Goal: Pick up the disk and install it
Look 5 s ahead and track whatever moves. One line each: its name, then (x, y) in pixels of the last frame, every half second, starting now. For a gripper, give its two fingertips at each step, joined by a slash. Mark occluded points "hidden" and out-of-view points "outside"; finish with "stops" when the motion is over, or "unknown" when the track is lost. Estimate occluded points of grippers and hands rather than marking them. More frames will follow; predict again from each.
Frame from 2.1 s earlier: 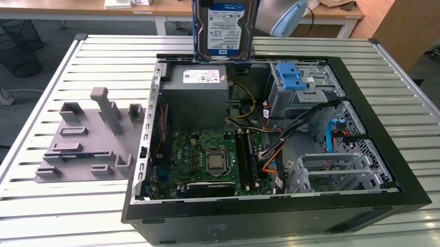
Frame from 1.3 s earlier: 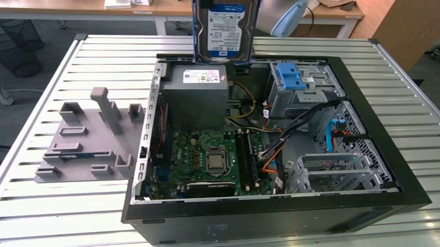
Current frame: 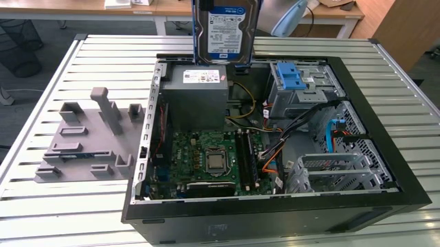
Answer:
hard disk in blue caddy: (225, 25) (225, 26) (225, 27) (226, 28) (226, 29) (226, 31) (226, 32) (227, 34) stops
gripper: (206, 2)/(206, 10) (206, 3)/(206, 11) (206, 4)/(206, 12) (206, 5)/(206, 13) (206, 6)/(206, 14) (206, 7)/(206, 15) (206, 8)/(206, 17) (206, 9)/(206, 18) (206, 10)/(207, 19) stops

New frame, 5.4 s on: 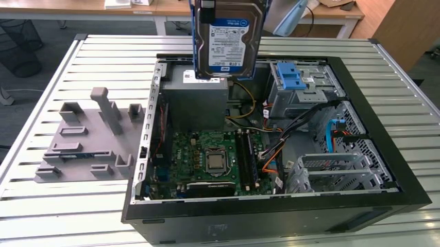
hard disk in blue caddy: (228, 38) (228, 39) (228, 40) (229, 41) (229, 42) (229, 44) (229, 45) (230, 46) stops
gripper: (207, 14)/(207, 22) (207, 14)/(207, 23) (207, 15)/(207, 25) (207, 16)/(207, 26) (207, 17)/(207, 27) (207, 18)/(207, 28) (207, 19)/(207, 29) (207, 21)/(207, 30) (207, 22)/(208, 32) stops

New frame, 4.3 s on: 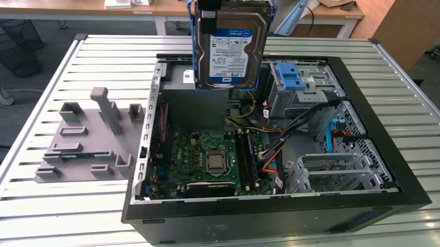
hard disk in blue caddy: (230, 48) (230, 49) (231, 49) (231, 50) (232, 50) (233, 50) (234, 50) (236, 50) (237, 52) (237, 55) (238, 57)
gripper: (207, 23)/(208, 33) (207, 24)/(208, 34) (208, 25)/(208, 35) (208, 25)/(208, 35) (208, 25)/(208, 35) (208, 25)/(208, 35) (208, 25)/(209, 35) (213, 25)/(214, 35) (213, 27)/(214, 37) (214, 30)/(214, 41) (214, 31)/(214, 42)

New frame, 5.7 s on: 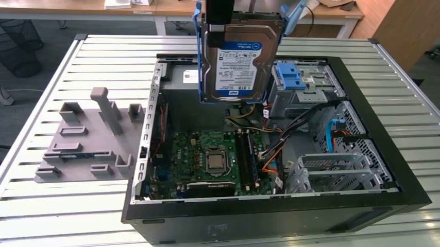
hard disk in blue caddy: (239, 60) (239, 63) (242, 63) (245, 64) (246, 66) (249, 66) (253, 67) (257, 68) stops
gripper: (214, 35)/(215, 46) (214, 37)/(215, 49) (216, 38)/(217, 49) (221, 38)/(222, 49) (221, 39)/(222, 51) (222, 42)/(223, 54) (226, 42)/(227, 54) (233, 42)/(235, 54) stops

